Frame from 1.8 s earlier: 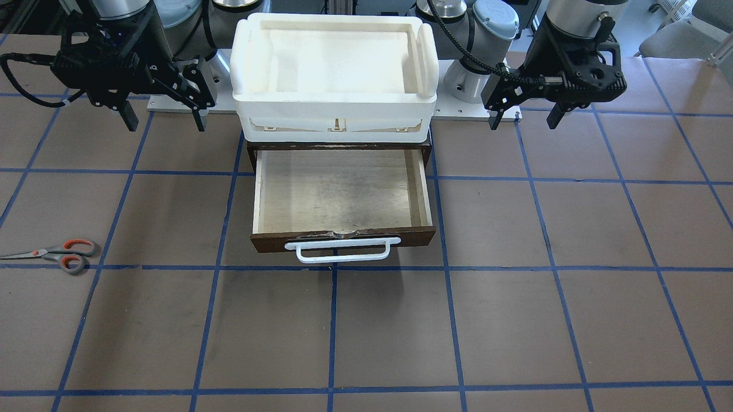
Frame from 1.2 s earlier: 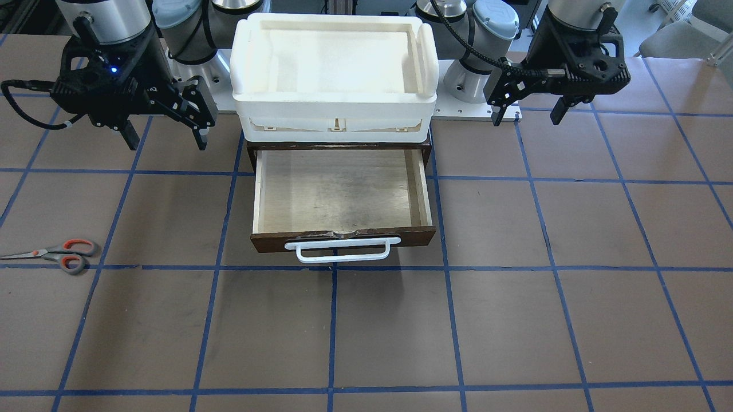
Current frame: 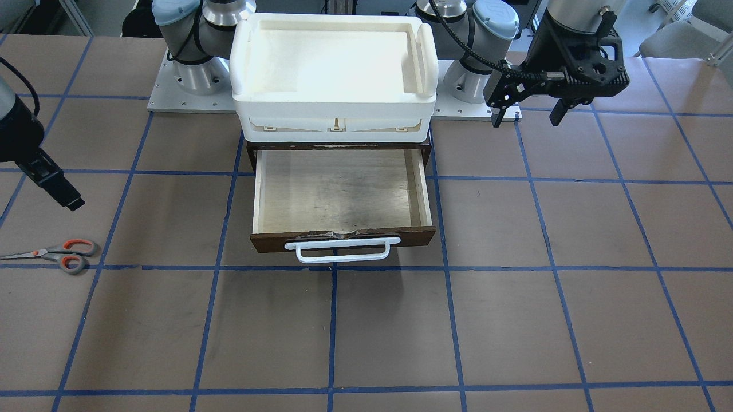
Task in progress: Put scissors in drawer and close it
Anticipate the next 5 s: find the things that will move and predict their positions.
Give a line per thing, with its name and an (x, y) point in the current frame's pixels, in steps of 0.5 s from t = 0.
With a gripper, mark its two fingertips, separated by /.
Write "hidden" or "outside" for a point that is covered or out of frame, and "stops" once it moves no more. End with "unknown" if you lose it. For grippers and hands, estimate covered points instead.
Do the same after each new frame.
robot's left gripper: (552, 120)/(497, 122) (553, 115)/(498, 118) (548, 115)/(495, 118) (547, 117)/(495, 121) (544, 117)/(492, 121) (538, 120)/(487, 123) (535, 122)/(484, 124) (535, 119)/(485, 122) stops
robot's right gripper: (77, 206)/(47, 173) (23, 241)/(18, 201) (18, 275)/(26, 236) (38, 276)/(47, 243) (41, 283)/(49, 250) (45, 279)/(52, 250) (45, 276)/(50, 252) (49, 270)/(53, 249) stops

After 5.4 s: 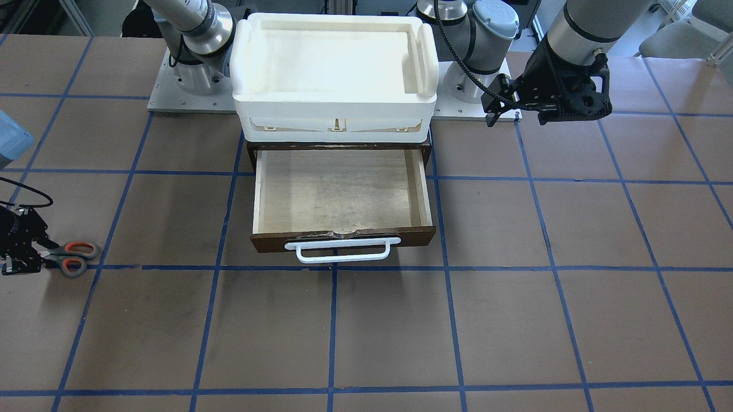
orange and grey scissors: (53, 257) (49, 257) (46, 257) (83, 241) (123, 223) (177, 209) (266, 203) (334, 198) (341, 198) (347, 198) (348, 196)
robot's right gripper: (52, 266)/(55, 248) (52, 264)/(55, 251) (44, 266)/(47, 253) (39, 258)/(42, 245) (76, 233)/(80, 218) (184, 213)/(186, 198) (288, 201)/(289, 186) (333, 204)/(333, 191) (341, 205)/(341, 192) stops

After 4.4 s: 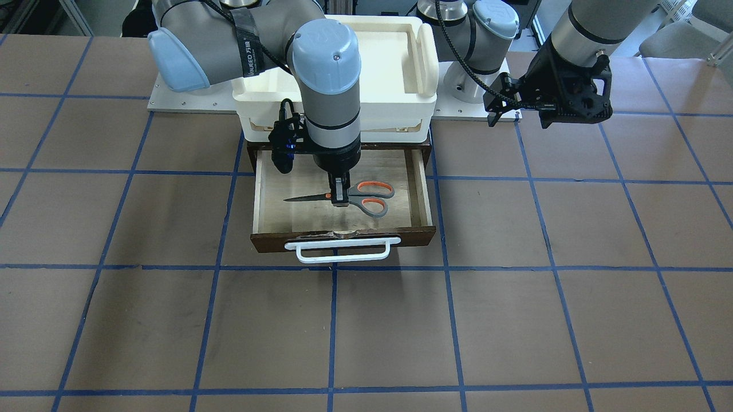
robot's left gripper: (543, 119)/(493, 119) (544, 121)/(494, 120) (544, 124)/(494, 123) (543, 122)/(494, 122) (543, 122)/(494, 122) (544, 120)/(494, 120) (543, 122)/(493, 122) (543, 127)/(494, 127) (544, 132)/(492, 131) (515, 161)/(460, 155) (469, 206)/(415, 197)
robot's right gripper: (342, 203)/(342, 190) (343, 200)/(342, 187) (343, 200)/(342, 187) (348, 199)/(347, 186) (350, 198)/(349, 185) (353, 203)/(351, 176) (352, 206)/(346, 167) (296, 201)/(282, 161) (208, 208)/(181, 172) (168, 188)/(120, 167) (187, 166)/(128, 157)

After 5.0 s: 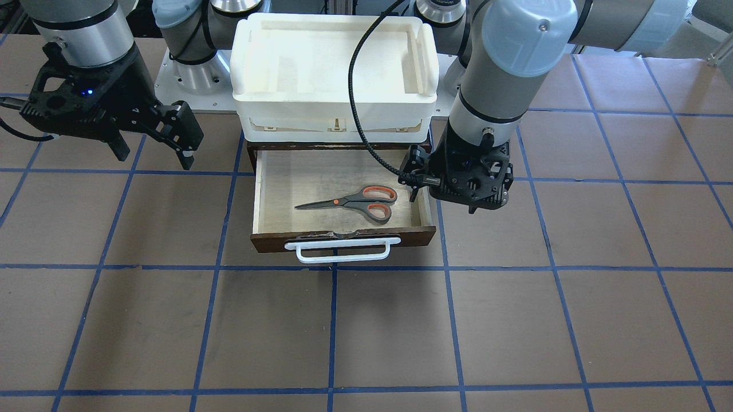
orange and grey scissors: (354, 203) (354, 203) (354, 203) (354, 203) (354, 202) (354, 202) (353, 195) (353, 187) (352, 179) (352, 171) (351, 164)
wooden drawer with white handle: (341, 199) (341, 199) (341, 199) (341, 199) (341, 199) (341, 198) (341, 192) (340, 183) (339, 176) (339, 168) (339, 161)
robot's left gripper: (470, 206)/(416, 196) (444, 253)/(391, 241) (415, 280)/(365, 275) (395, 283)/(348, 285) (396, 267)/(351, 275) (398, 254)/(353, 264) (399, 242)/(354, 252) (400, 231)/(356, 242) (401, 223)/(357, 234) (397, 211)/(354, 222) (397, 197)/(355, 208)
robot's right gripper: (186, 166)/(127, 157) (202, 159)/(142, 155) stops

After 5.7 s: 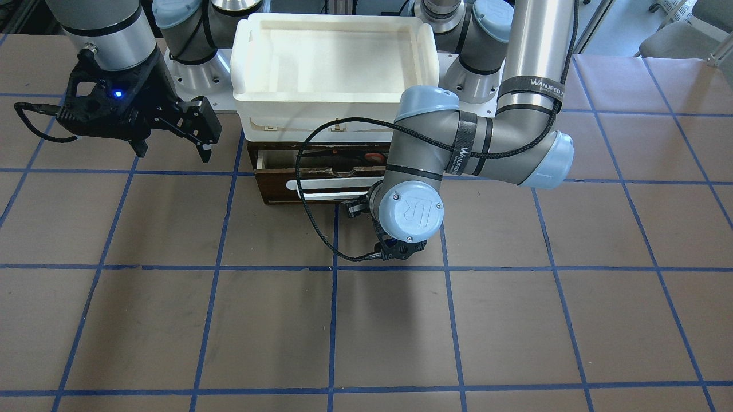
wooden drawer with white handle: (339, 152) (339, 148) (338, 144) (338, 141) stops
robot's left gripper: (400, 184)/(359, 196) (399, 178)/(359, 189) (400, 170)/(360, 182) (400, 168)/(360, 179) (400, 165)/(360, 176) (398, 161)/(358, 172) (403, 173)/(362, 184) (416, 204)/(372, 215) (483, 226)/(430, 230) (555, 205)/(495, 204) (571, 175)/(508, 175)

